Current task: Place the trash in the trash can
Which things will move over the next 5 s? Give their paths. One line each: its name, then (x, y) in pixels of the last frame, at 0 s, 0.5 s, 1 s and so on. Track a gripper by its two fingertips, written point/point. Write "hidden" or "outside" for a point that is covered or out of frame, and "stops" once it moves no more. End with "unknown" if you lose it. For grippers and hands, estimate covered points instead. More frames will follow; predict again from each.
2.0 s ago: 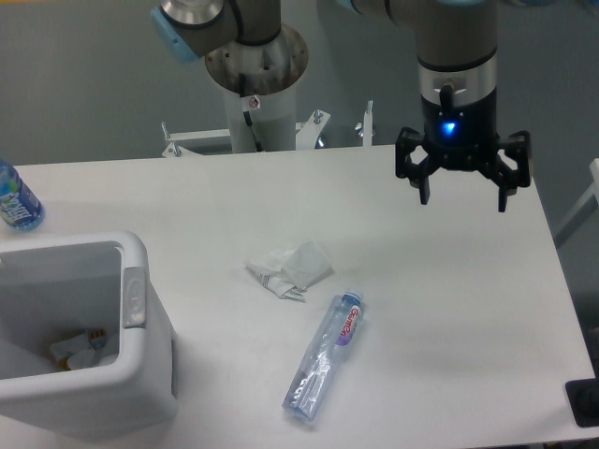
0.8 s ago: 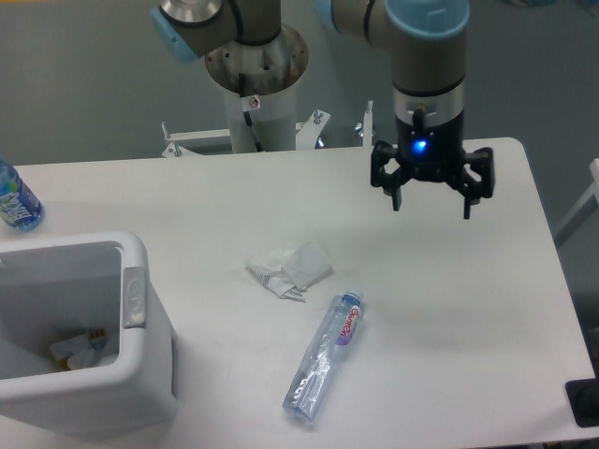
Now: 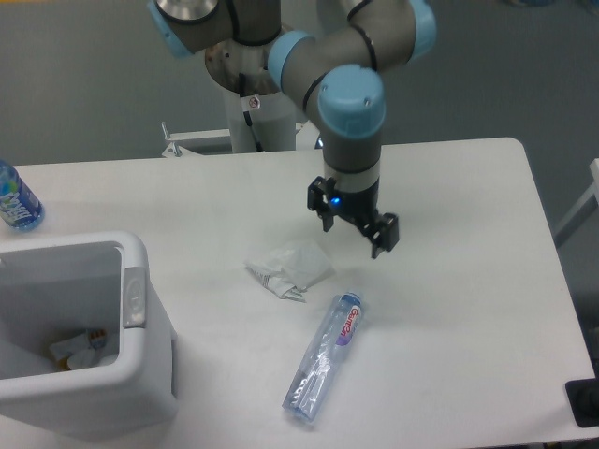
crumpled white wrapper: (291, 270) (291, 270) (291, 271) (291, 273) (286, 271) (293, 297) (337, 316) (314, 306) (175, 301) (104, 310) (86, 328)
gripper: (374, 254)/(329, 230) (336, 269)/(304, 235) (320, 266)/(290, 232) (314, 261)/(303, 251) (309, 254)/(309, 254) (318, 272)/(318, 272) (364, 272)/(364, 272) (337, 267)/(337, 267) (221, 269)/(221, 269) (103, 255)/(103, 255) (109, 263)/(44, 237)

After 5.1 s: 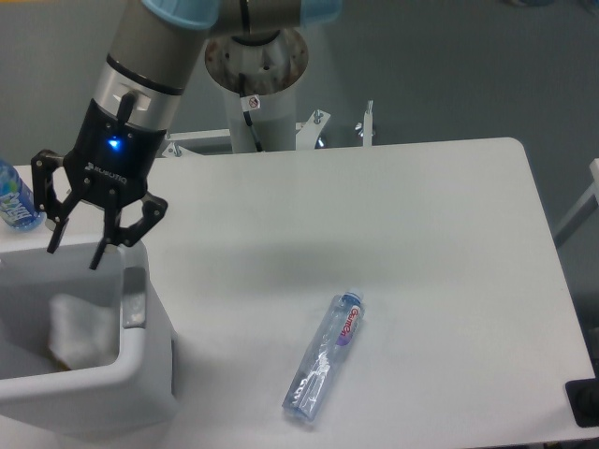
crumpled white wrapper: (82, 332) (92, 355) stops
gripper: (116, 263)/(39, 232) (220, 260)/(143, 242) (318, 303)/(241, 300) (365, 367)/(297, 350) (367, 399)/(308, 380) (347, 403)/(293, 380) (336, 406)/(286, 382) (329, 408)/(280, 385) (326, 412)/(278, 389) (328, 410)/(283, 388) (319, 407)/(291, 393)

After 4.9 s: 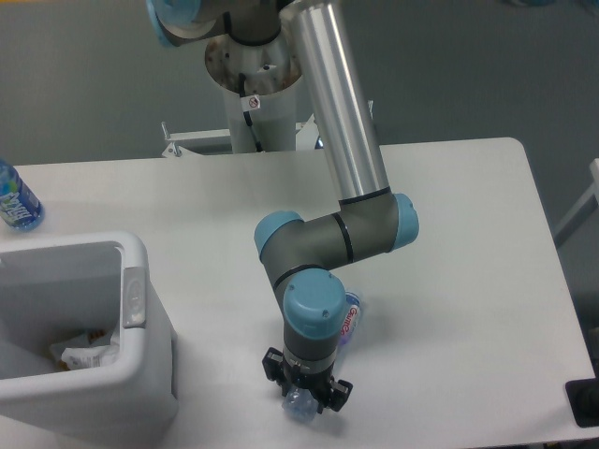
clear plastic bottle with red lettering: (325, 356) (328, 355) (341, 361) (296, 350) (251, 339) (156, 327) (74, 331) (51, 343) (43, 355) stops
gripper: (320, 408)/(289, 392) (321, 408)/(292, 395) (347, 418)/(312, 411) (365, 433)/(319, 437) (297, 398)/(242, 404) (169, 374)/(107, 375) (84, 379)/(23, 375) (65, 374)/outside (160, 355)/(63, 350) (344, 272)/(258, 273) (404, 233)/(329, 223)

